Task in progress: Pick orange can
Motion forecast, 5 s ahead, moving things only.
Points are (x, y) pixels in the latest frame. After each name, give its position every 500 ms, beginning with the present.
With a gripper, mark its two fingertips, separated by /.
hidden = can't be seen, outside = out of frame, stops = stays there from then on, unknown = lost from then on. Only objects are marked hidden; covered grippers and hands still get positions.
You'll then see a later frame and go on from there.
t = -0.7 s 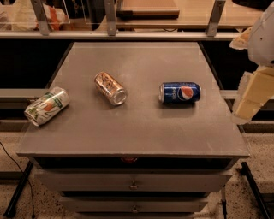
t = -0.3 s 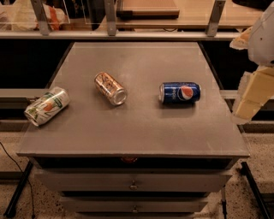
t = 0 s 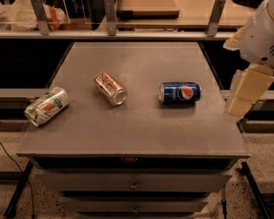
robot gripper: (231, 120)/(225, 47) (193, 112)/(195, 50) (171, 109)/(177, 50) (149, 106)/(159, 51) (109, 101)/(125, 51) (100, 102)/(120, 54) (92, 103)/(115, 57) (85, 104)/(114, 61) (85, 104)/(119, 67) (89, 103)/(124, 68) (96, 102)/(122, 76)

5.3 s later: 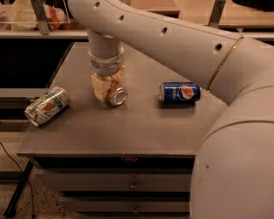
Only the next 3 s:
orange can: (111, 89) (112, 82) (112, 75) (114, 68) (118, 59) (119, 52) (119, 47)
robot gripper: (102, 101)/(120, 82) (104, 94)/(121, 76) (106, 87)/(121, 70) (109, 79)/(122, 63) (114, 71)/(123, 55) (117, 64)/(124, 48) (117, 59)/(123, 44)

